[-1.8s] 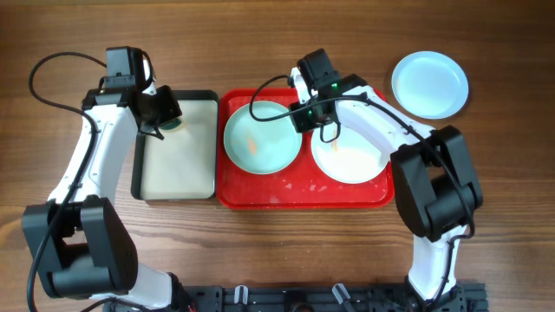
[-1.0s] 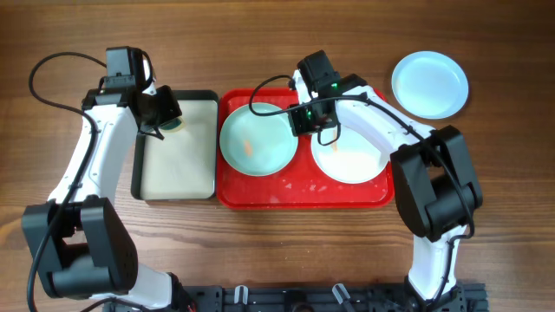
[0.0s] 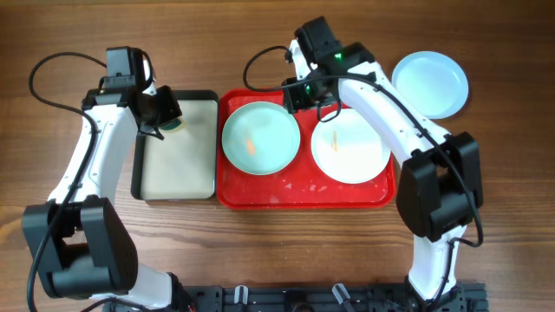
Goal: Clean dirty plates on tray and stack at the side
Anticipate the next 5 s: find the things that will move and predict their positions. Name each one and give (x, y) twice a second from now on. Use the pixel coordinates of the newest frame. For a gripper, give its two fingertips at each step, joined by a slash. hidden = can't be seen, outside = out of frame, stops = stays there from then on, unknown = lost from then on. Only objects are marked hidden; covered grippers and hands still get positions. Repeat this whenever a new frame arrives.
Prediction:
green and yellow sponge: (171, 116) (203, 123) (221, 129) (236, 134) (248, 140) (256, 140) (255, 130) (253, 129) (256, 136) (265, 139) (238, 130)
robot's left gripper: (171, 112)/(171, 112) (199, 124)/(199, 124) (240, 125)/(240, 125) (244, 132)/(245, 132) (244, 137)/(245, 137) (253, 142)/(253, 142) (269, 140)/(269, 140) (252, 138)/(253, 138) (248, 147)/(248, 147) (271, 138)/(271, 138) (265, 113)/(265, 113)
robot's right gripper: (285, 103)/(304, 99) (287, 103)/(304, 99) (296, 123)/(299, 123) stops

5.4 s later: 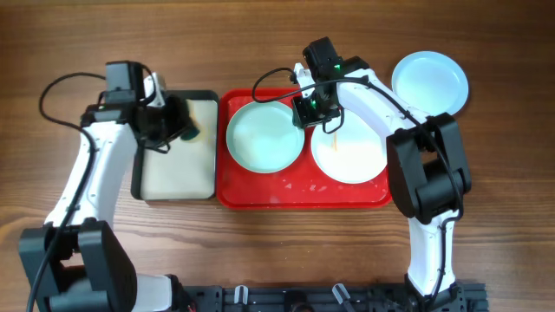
mint green plate: (265, 136) (262, 138) (257, 108) (226, 76) (191, 68) (170, 66) (170, 65) (182, 69) (289, 63) (400, 59) (432, 84)
green and yellow sponge: (185, 123) (179, 127) (179, 131) (172, 137) (167, 140) stops
robot's left gripper: (193, 122)/(193, 122) (180, 126)/(180, 126) (182, 131)/(182, 131) (172, 137)/(172, 137) (167, 138)/(167, 138) stops
robot's right gripper: (294, 123)/(304, 120) (290, 126)/(297, 124) (298, 108)/(299, 108) (267, 61)/(267, 60) (231, 46)/(232, 45) (197, 39)/(198, 39) (192, 41)/(192, 41) (221, 53)/(222, 53) (320, 44)/(320, 44) (486, 64)/(486, 65) (467, 84)/(481, 93)

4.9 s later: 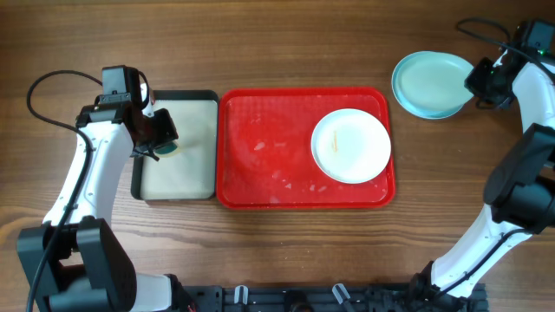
white plate: (350, 146) (350, 146) (350, 146) (350, 146) (350, 146) (350, 146) (350, 146) (350, 146) (350, 146) (350, 146) (313, 133)
robot's right gripper: (475, 88)/(477, 89) (414, 84)/(433, 93) (286, 126)/(307, 119) (267, 134)/(303, 114) (278, 129)/(292, 120) (297, 121)/(309, 115) (296, 121)/(307, 115) (298, 119)/(309, 114) (305, 125)/(317, 120) (310, 148)/(317, 146) (274, 136)/(276, 136)

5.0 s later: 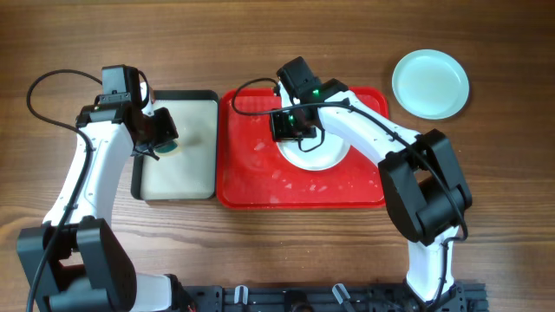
white plate: (313, 133) (306, 135) (306, 135) (306, 135) (306, 135) (306, 135) (304, 136) (290, 141) (273, 149) (274, 149) (271, 142)
green and yellow sponge: (167, 140) (167, 140) (167, 140) (175, 131) (215, 125) (242, 121) (247, 120) (246, 121) (246, 126) stops
robot's left gripper: (167, 136)/(167, 136) (167, 136)/(167, 136) (167, 136)/(167, 136) (173, 130)/(173, 130) (227, 121)/(227, 121) (246, 119)/(246, 119) (249, 119)/(249, 119) (249, 119)/(249, 119) (248, 126)/(248, 126) stops
robot's right gripper: (274, 136)/(276, 136) (257, 121)/(279, 120) (350, 95)/(377, 95) (341, 120)/(367, 120) (329, 119)/(353, 118) (333, 128)/(348, 128) (336, 131)/(345, 131) (324, 139)/(324, 139) (303, 137)/(315, 138) (311, 139)/(311, 139) (310, 137)/(310, 137)

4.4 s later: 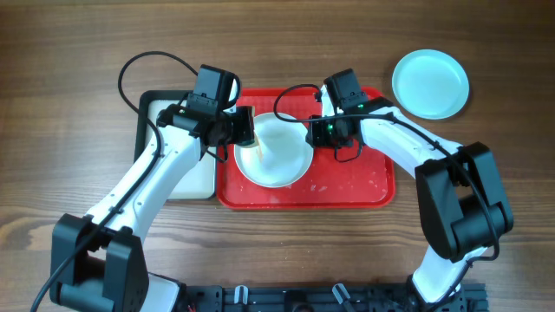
white plate: (274, 150) (271, 143) (269, 136) (263, 141) stops
green and yellow sponge: (246, 127) (245, 128) (245, 128) (242, 127) (240, 134) (244, 139) (254, 143) (251, 131) (247, 134) (256, 138) (234, 141)
robot's left gripper: (248, 127)/(248, 127) (247, 129)/(247, 129) (245, 128)/(245, 128) (243, 127)/(243, 127) (240, 131)/(240, 131) (244, 141)/(244, 141) (263, 143)/(263, 143) (256, 132)/(256, 132) (241, 136)/(241, 136) (259, 138)/(259, 138) (274, 127)/(274, 127)
robot's right gripper: (308, 139)/(314, 139) (310, 137)/(310, 137) (306, 139)/(307, 139) (300, 142)/(300, 142) stops

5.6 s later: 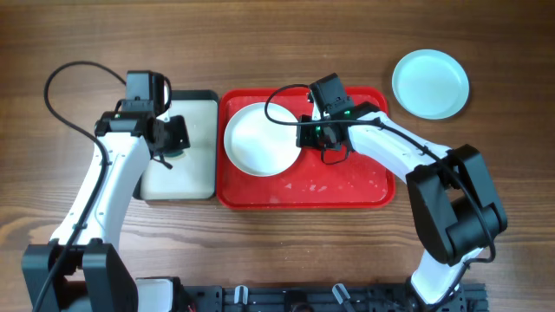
white plate: (263, 139) (263, 139) (263, 139) (263, 139) (263, 139) (262, 137) (240, 80) (185, 103) (183, 104) (184, 105) (190, 95)
green and yellow sponge: (174, 142) (176, 159) stops
robot's left gripper: (172, 140)/(172, 140) (171, 159)/(177, 158) (143, 137)/(183, 125) (95, 117)/(134, 92) stops
robot's right gripper: (301, 139)/(301, 139) (301, 139)/(301, 139) (300, 139)/(302, 139) (295, 137)/(309, 140) (292, 139)/(306, 140) (299, 136)/(299, 136) (281, 78)/(282, 79) (223, 86)/(223, 86) (194, 80)/(194, 79) (191, 77)/(191, 77) (209, 72)/(209, 72)

